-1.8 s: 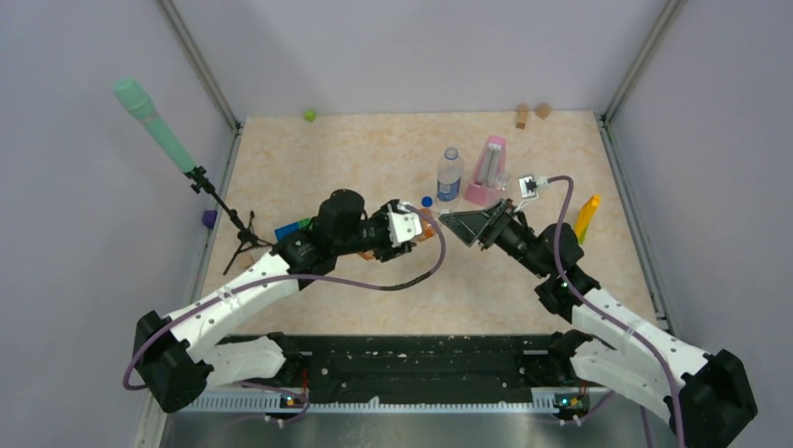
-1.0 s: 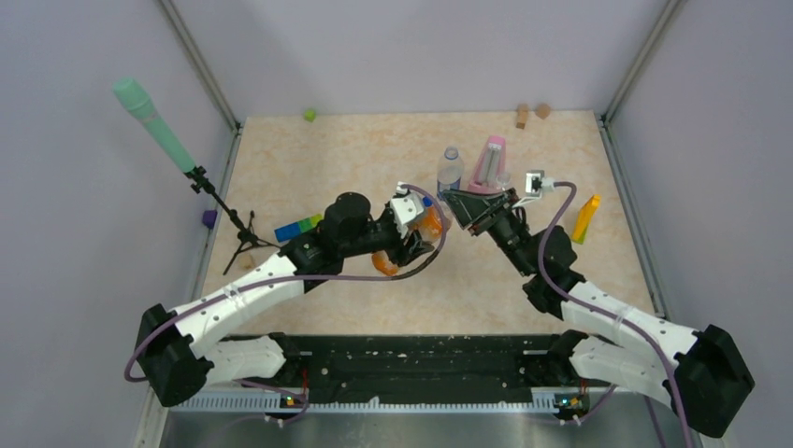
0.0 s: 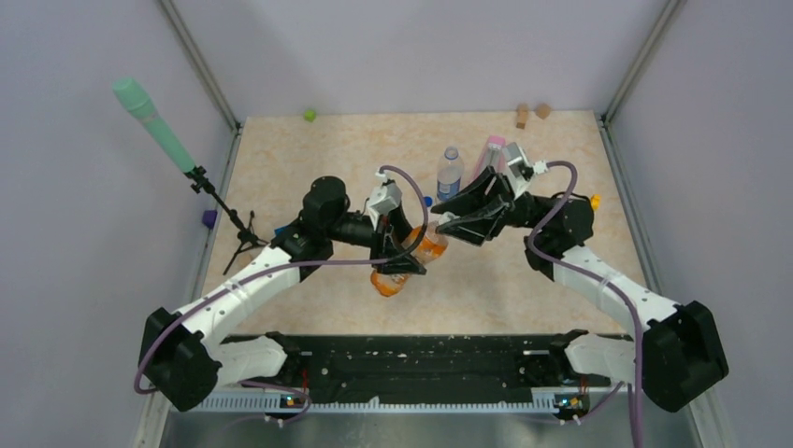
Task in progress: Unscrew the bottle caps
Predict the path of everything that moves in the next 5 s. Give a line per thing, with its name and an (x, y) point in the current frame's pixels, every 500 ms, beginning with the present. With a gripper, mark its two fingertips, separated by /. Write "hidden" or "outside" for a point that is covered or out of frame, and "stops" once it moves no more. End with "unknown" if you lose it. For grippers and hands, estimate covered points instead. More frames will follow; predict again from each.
orange drink bottle: (409, 260) (404, 243) (404, 241) (405, 240) (408, 241) stops
white bottle cap: (445, 222) (445, 210) (442, 206) (442, 205) (444, 205) (444, 204) (443, 204) (447, 205) (451, 202) (444, 211) (445, 212)
robot's left gripper: (429, 249)/(426, 268) (417, 227)/(425, 249) (416, 227)/(425, 248) (418, 227)/(428, 248) (421, 228)/(430, 249) (427, 241)/(429, 262) (426, 238)/(427, 258) (426, 228)/(434, 249) (423, 227)/(433, 248) (424, 237)/(428, 258) (423, 235)/(428, 256)
robot's right gripper: (436, 225)/(432, 208) (452, 204)/(457, 192) (436, 197)/(443, 195) (438, 196)/(446, 194) (442, 198)/(446, 196) (433, 216)/(435, 207) (435, 224)/(441, 201) (452, 199)/(459, 191) (444, 198)/(447, 196) (436, 212)/(438, 205) (452, 209)/(457, 194)

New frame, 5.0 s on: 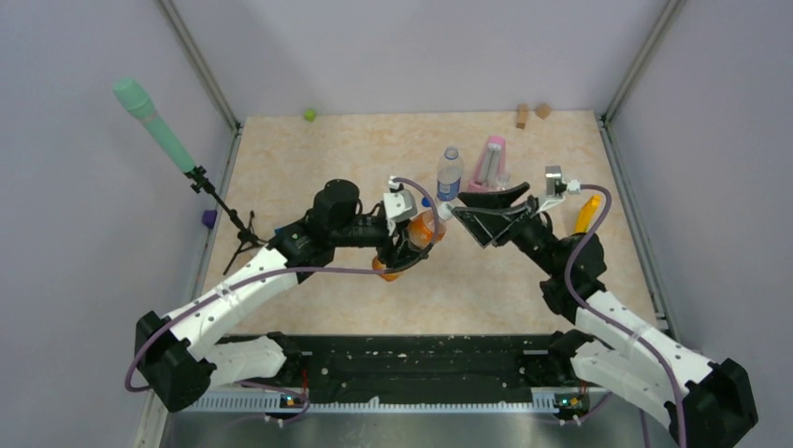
robot's right gripper: (454, 206)/(459, 193) (442, 199)/(449, 194) (442, 198)/(448, 194) (442, 197)/(446, 195) (435, 218)/(435, 208) (448, 215)/(453, 194) (444, 198)/(450, 192) (445, 194)/(449, 190) (444, 209)/(443, 201) (460, 214)/(455, 192) (446, 197)/(457, 193)

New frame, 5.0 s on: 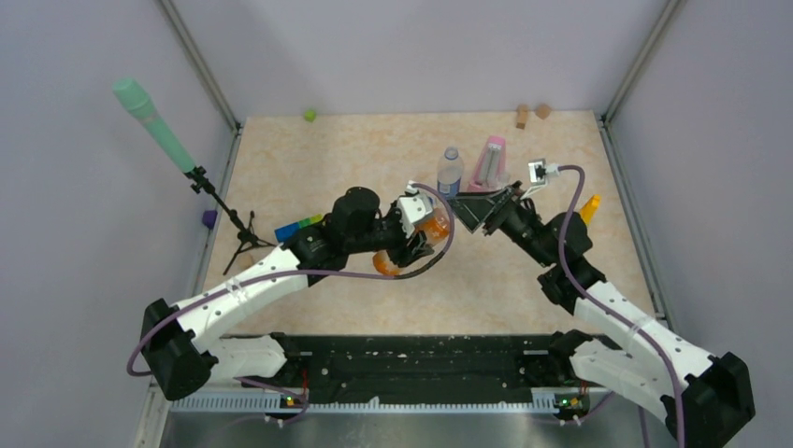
white bottle cap: (452, 203) (451, 202) (447, 202) (448, 210) (450, 207) (451, 204) (445, 205) (442, 216) (441, 202) (447, 204) (447, 205)
robot's right gripper: (446, 197)/(457, 192) (448, 195)/(452, 194) (438, 203)/(439, 196) (444, 218)/(445, 198) (455, 201)/(463, 194) (444, 201)/(449, 199) (441, 204)/(443, 200) (436, 230)/(437, 204) (456, 196)/(464, 189) (447, 195)/(454, 193) (443, 200)/(446, 199)

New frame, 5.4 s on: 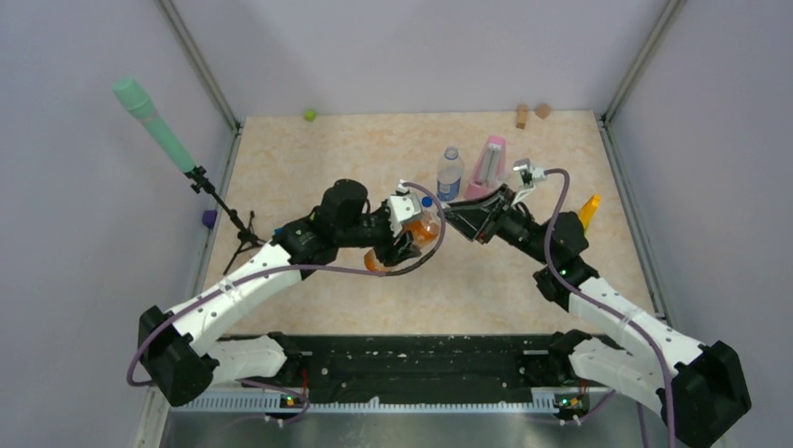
orange drink bottle: (403, 241) (401, 249) (391, 240) (386, 241) (383, 237) (378, 234) (378, 235) (379, 237) (390, 251) (394, 262) (393, 251)
white bottle cap: (446, 209) (442, 218) (434, 212) (430, 220) (432, 223) (430, 226) (431, 229) (433, 230) (440, 238) (440, 249) (440, 239)
robot's left gripper: (413, 231)/(420, 252) (416, 246)/(416, 266) (401, 229)/(407, 250) (394, 228)/(400, 250) (394, 224)/(400, 246) (394, 223)/(399, 246) (394, 226)/(398, 248) (394, 228)/(399, 250) (404, 244)/(406, 266) (408, 259)/(406, 281) (405, 244)/(405, 266)
robot's right gripper: (439, 210)/(442, 206) (438, 238)/(439, 216) (450, 224)/(462, 207) (449, 218)/(463, 216) (443, 217)/(451, 221) (433, 221)/(440, 226) (430, 222)/(435, 225) (431, 229)/(435, 229) (436, 239)/(438, 233) (441, 253)/(441, 244) (443, 259)/(451, 219)

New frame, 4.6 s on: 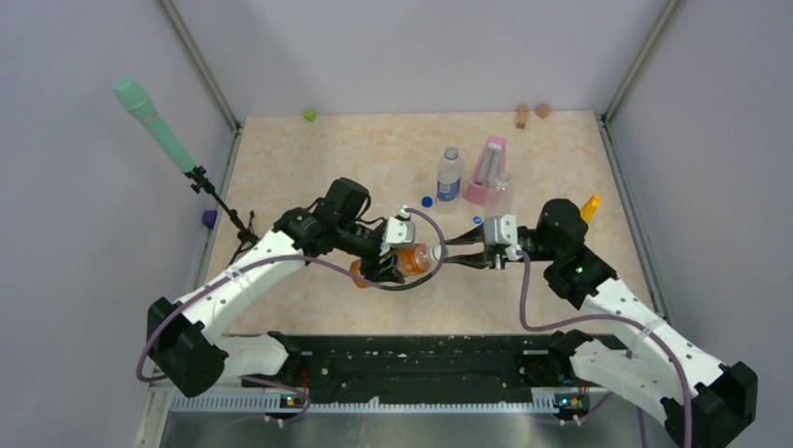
orange drink bottle: (394, 264) (391, 248) (375, 233) (371, 228) (370, 228) (371, 229) (371, 229) (371, 228) (356, 217) stops
white bottle cap: (440, 251) (438, 236) (428, 222) (428, 218) (426, 218) (431, 218) (444, 216) (456, 214) hidden hidden hidden
robot's left gripper: (407, 260)/(405, 281) (404, 238)/(405, 261) (391, 219)/(397, 241) (389, 211)/(396, 233) (389, 212)/(396, 234) (390, 221)/(397, 243) (397, 230)/(400, 253) (379, 213)/(390, 234) (360, 203)/(377, 221) (359, 203)/(376, 219) (355, 200)/(374, 213)
robot's right gripper: (441, 254)/(440, 244) (446, 254)/(456, 215) (439, 203)/(449, 198) (429, 213)/(437, 216) (425, 216)/(430, 218) (427, 223)/(430, 222) (436, 239)/(438, 230) (455, 216)/(461, 212) (454, 240)/(461, 239) (442, 238)/(449, 237) (433, 245)/(440, 244)

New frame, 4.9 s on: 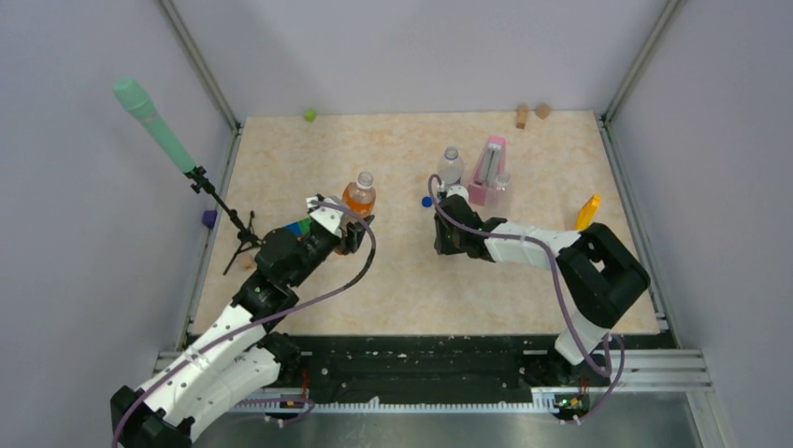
orange drink bottle: (354, 213) (354, 213) (356, 214) (368, 220) (392, 232) (398, 241) (404, 250) (411, 252) (432, 249) (452, 238) (455, 232)
robot's left gripper: (354, 200)/(372, 214) (354, 201)/(373, 214) (355, 202)/(374, 215) (369, 208)/(385, 222) (400, 221)/(410, 240) (416, 237)/(421, 257) (417, 239)/(423, 258) (409, 223)/(422, 254) (389, 208)/(411, 239) (361, 198)/(393, 219) (344, 196)/(380, 213)
robot's right gripper: (438, 245)/(445, 244) (422, 240)/(435, 238) (419, 237)/(434, 234) (423, 240)/(438, 237) (432, 216)/(441, 212) (426, 216)/(435, 211) (425, 216)/(430, 214) (426, 216)/(432, 214) (441, 215)/(449, 213) (459, 206)/(467, 205) (460, 204)/(469, 202)

